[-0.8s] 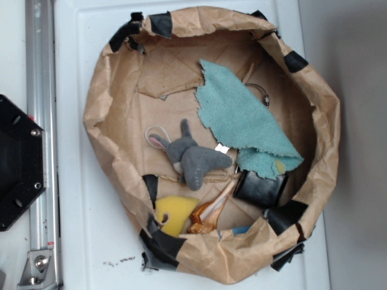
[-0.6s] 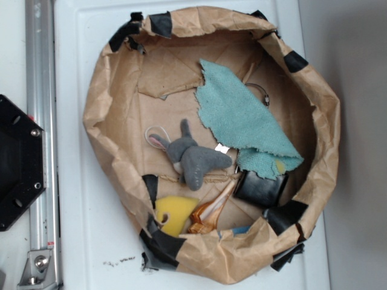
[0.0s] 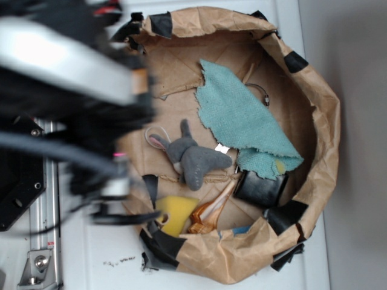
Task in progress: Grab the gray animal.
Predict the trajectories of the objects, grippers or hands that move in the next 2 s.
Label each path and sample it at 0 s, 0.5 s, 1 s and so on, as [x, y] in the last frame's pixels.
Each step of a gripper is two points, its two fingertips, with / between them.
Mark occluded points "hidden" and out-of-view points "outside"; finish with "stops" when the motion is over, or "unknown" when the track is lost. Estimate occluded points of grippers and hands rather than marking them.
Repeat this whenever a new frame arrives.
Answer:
teal cloth: [244, 123] [245, 123] [246, 125] [248, 128] [249, 130]
robot's right gripper: [117, 92]/[116, 174] [205, 82]/[192, 143] [188, 122]/[168, 175] [207, 140]/[193, 187] [215, 129]/[213, 169]

